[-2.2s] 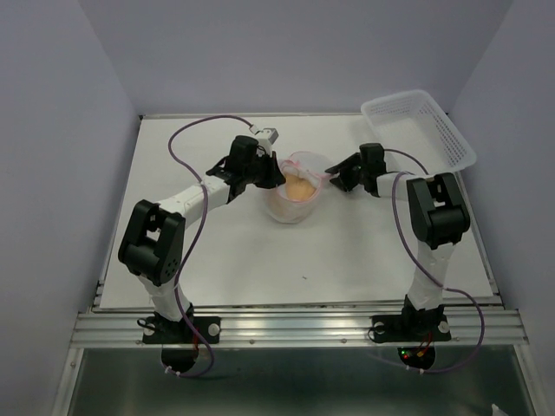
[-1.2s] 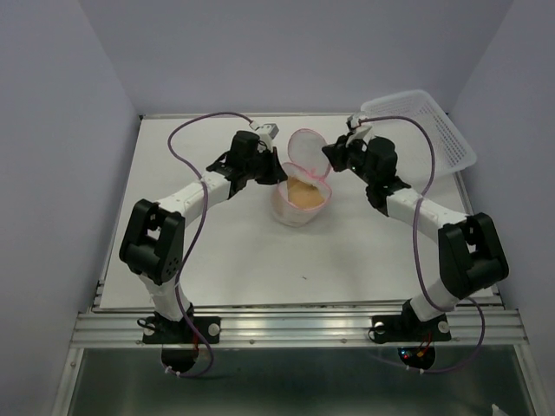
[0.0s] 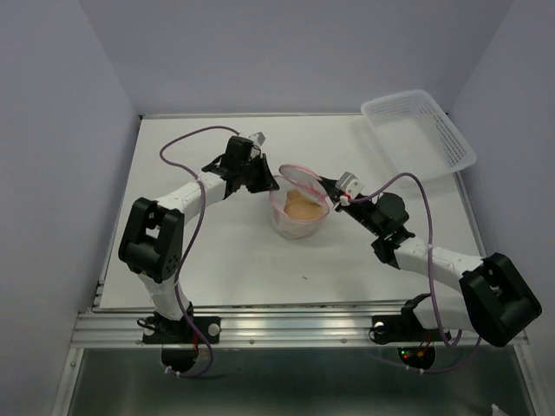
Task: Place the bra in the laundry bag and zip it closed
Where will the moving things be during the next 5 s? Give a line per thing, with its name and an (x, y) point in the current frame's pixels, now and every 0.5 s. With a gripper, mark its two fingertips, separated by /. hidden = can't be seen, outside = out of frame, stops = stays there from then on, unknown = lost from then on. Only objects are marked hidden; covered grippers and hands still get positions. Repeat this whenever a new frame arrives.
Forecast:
beige bra: (302, 207) (302, 208) (298, 211) (296, 213) (297, 211) (296, 208) (293, 202) (294, 203) (295, 205) (300, 203) (312, 199)
robot's left gripper: (278, 187)/(278, 187) (278, 192)/(278, 192) (277, 191)/(277, 191) (276, 189)/(276, 189) (276, 188)/(276, 188) (277, 187)/(277, 187) (286, 172)/(286, 172) (289, 183)/(289, 183) (292, 183)/(292, 183) (294, 179)/(294, 180) (278, 150)/(291, 164)
robot's right gripper: (317, 177)/(318, 176) (315, 176)/(316, 175) (299, 199)/(302, 195) (293, 226)/(309, 201) (298, 181)/(327, 167) (316, 175)/(337, 178) (311, 181)/(331, 175) (304, 188)/(321, 176) (305, 195)/(316, 185) (305, 190)/(305, 190) (314, 184)/(314, 184)

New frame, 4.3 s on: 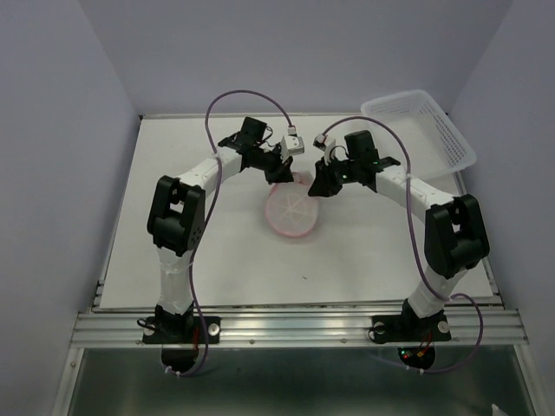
white mesh laundry bag with pink zipper: (293, 205) (304, 198) (315, 192) (326, 187) (337, 186) (342, 189) stops
beige bra: (294, 205) (306, 201) (318, 196) (331, 192) (342, 193) (347, 197) (351, 198) (351, 198) (350, 198) stops
robot's left gripper: (294, 180)/(294, 180) (287, 162)/(296, 180) (271, 130)/(288, 144) (274, 185)/(290, 189) (306, 201)/(321, 210) (316, 186)/(338, 192) (322, 199)/(345, 206) (320, 196)/(338, 200) (325, 197)/(337, 200) (331, 195)/(331, 195) (326, 195)/(326, 195)
robot's right gripper: (308, 193)/(309, 192) (306, 188)/(306, 188) (324, 175)/(324, 175) (340, 182)/(342, 184) (351, 177)/(351, 177) (358, 179)/(358, 179) stops

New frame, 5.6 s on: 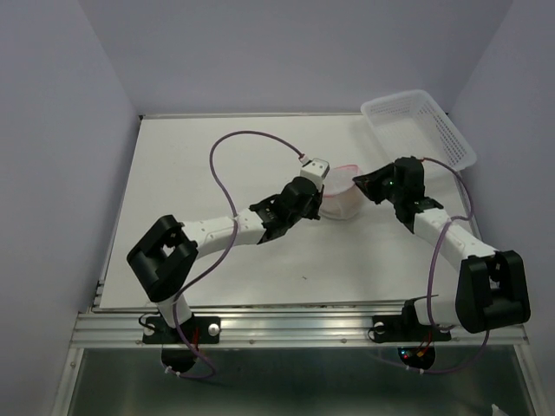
white mesh laundry bag with pink zipper: (337, 192) (334, 198) (329, 204) (328, 206) (329, 210) (326, 215) (304, 204) (290, 193) (286, 191) (290, 195) (295, 200)
beige bra: (341, 203) (335, 209) (329, 214) (328, 216) (329, 218) (326, 222) (306, 214) (291, 203) (287, 200) (291, 204) (295, 208)
robot's left gripper: (320, 200)/(320, 200) (318, 199)/(318, 199) (316, 196)/(316, 196) (317, 199)/(317, 199) (318, 197)/(318, 197) (294, 201)/(294, 201) (289, 181)/(289, 181) (287, 167)/(287, 167) (287, 184)/(287, 184) (293, 187)/(293, 187) (282, 189)/(282, 189)
robot's right gripper: (356, 177)/(358, 181) (345, 180)/(367, 174) (323, 207)/(334, 181) (320, 202)/(328, 180) (321, 193)/(322, 191) (326, 192)/(327, 190) (312, 203)/(320, 174) (290, 185)/(300, 159) (292, 189)/(298, 165) (292, 183)/(292, 180) (298, 186)/(298, 184)

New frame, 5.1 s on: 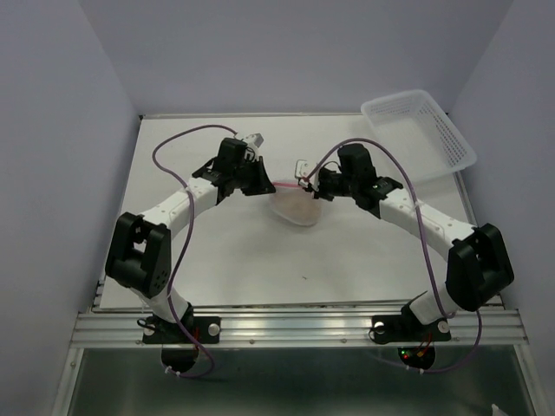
white mesh laundry bag with pink zipper: (296, 202) (290, 200) (295, 190) (290, 190) (287, 196) (285, 202) (283, 204) (282, 197) (281, 194) (280, 199) (278, 204)
beige bra: (297, 209) (291, 209) (294, 202) (290, 203) (287, 206) (285, 212) (283, 215) (282, 209) (281, 206) (280, 210) (279, 214)
robot's left gripper: (274, 189)/(274, 189) (269, 190)/(269, 190) (286, 179)/(286, 179) (285, 182)/(285, 182) (282, 180)/(282, 180) (260, 190)/(260, 190) (257, 181)/(257, 181) (270, 173)/(270, 173) (279, 179)/(279, 179) (282, 182)/(282, 182) (265, 192)/(265, 192)
robot's right gripper: (302, 187)/(302, 186) (304, 202)/(309, 183) (289, 190)/(297, 166) (289, 185)/(295, 167) (291, 176)/(291, 175) (297, 182)/(297, 182) (300, 197)/(305, 176) (284, 188)/(294, 163) (284, 190)/(291, 165) (280, 180)/(281, 176) (286, 185)/(286, 184)

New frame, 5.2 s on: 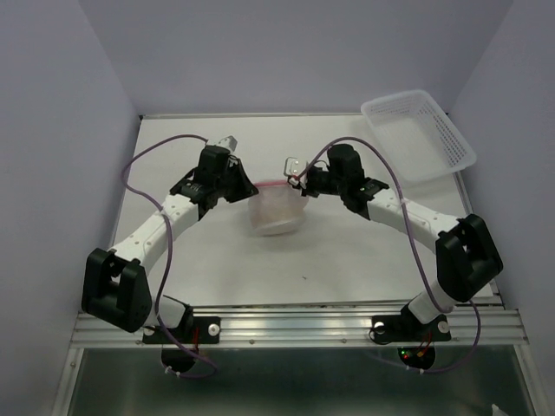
white mesh laundry bag with pink zipper: (277, 206) (265, 195) (252, 184) (271, 196) (273, 200) (272, 204) (270, 186) (270, 170) (269, 176) stops
beige bra: (278, 215) (266, 206) (252, 198) (272, 206) (274, 207) (273, 211) (270, 193) (270, 179) stops
robot's left gripper: (256, 191)/(256, 191) (254, 192)/(254, 192) (266, 175)/(266, 175) (272, 184)/(272, 184) (276, 187)/(276, 187) (265, 193)/(265, 193) (268, 175)/(268, 175) (267, 150)/(267, 150) (253, 194)/(277, 196) (241, 170)/(267, 167) (228, 171)/(254, 164)
robot's right gripper: (288, 181)/(288, 180) (294, 190)/(298, 172) (277, 195)/(283, 166) (274, 189)/(281, 163) (279, 182)/(279, 182) (278, 186)/(278, 186) (279, 172)/(279, 172) (281, 153)/(283, 149) (286, 202)/(301, 175) (276, 163)/(300, 145) (281, 174)/(305, 161)

